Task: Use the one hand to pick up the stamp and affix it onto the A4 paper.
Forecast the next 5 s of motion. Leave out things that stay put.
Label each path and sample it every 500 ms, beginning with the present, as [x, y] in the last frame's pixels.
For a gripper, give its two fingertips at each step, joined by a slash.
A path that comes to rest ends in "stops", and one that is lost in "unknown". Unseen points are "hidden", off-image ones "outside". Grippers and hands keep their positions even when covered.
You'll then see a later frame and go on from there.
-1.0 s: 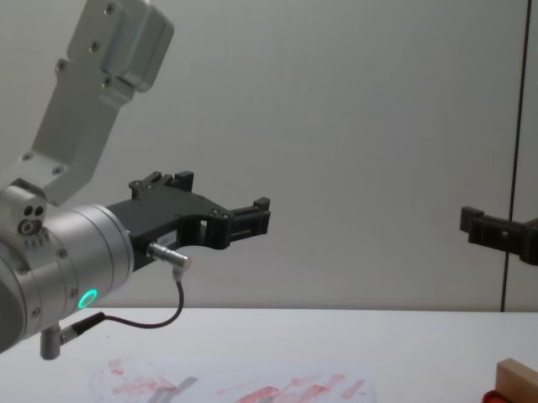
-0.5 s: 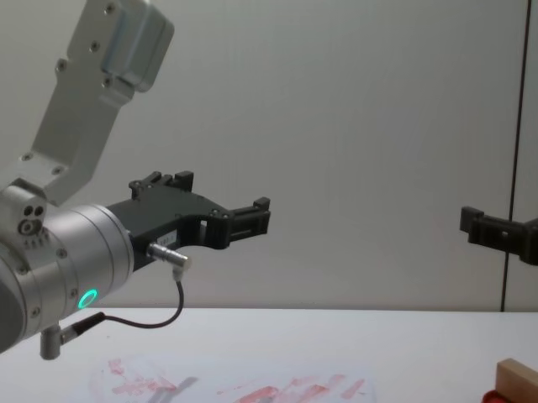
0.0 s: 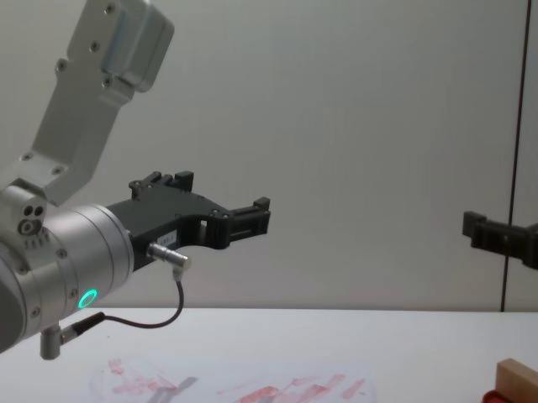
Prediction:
wooden block stamp: [521, 385] [521, 385] [521, 385] [521, 385] [521, 385] [522, 385] [514, 367] [460, 325] [404, 326] [364, 348] [350, 373]
robot's right gripper: [466, 226]/outside [486, 284]/outside [490, 334]/outside [482, 360]/outside [484, 377]/[535, 361] [502, 380]/[526, 372] [505, 366]/[518, 362] [449, 310]/[461, 306] [379, 312]/[391, 306] [344, 344]/[357, 337] [333, 373]/[346, 365]

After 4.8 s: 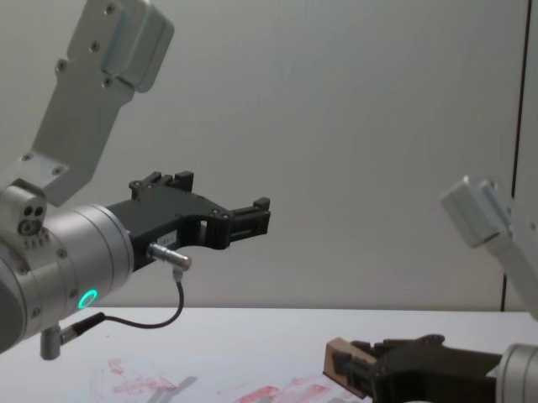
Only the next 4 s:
wooden block stamp: [351, 367] [349, 386] [348, 399] [356, 375] [396, 316] [465, 311] [504, 338] [510, 359] [516, 380]
robot's right gripper: [334, 363]/[347, 356] [334, 391]/[346, 383] outside/[344, 394] [333, 380]/[345, 371] [381, 308]/[393, 302] [452, 304]/[465, 298] [490, 330]/[503, 324] [502, 356]/[515, 350] [501, 376]/[514, 370]

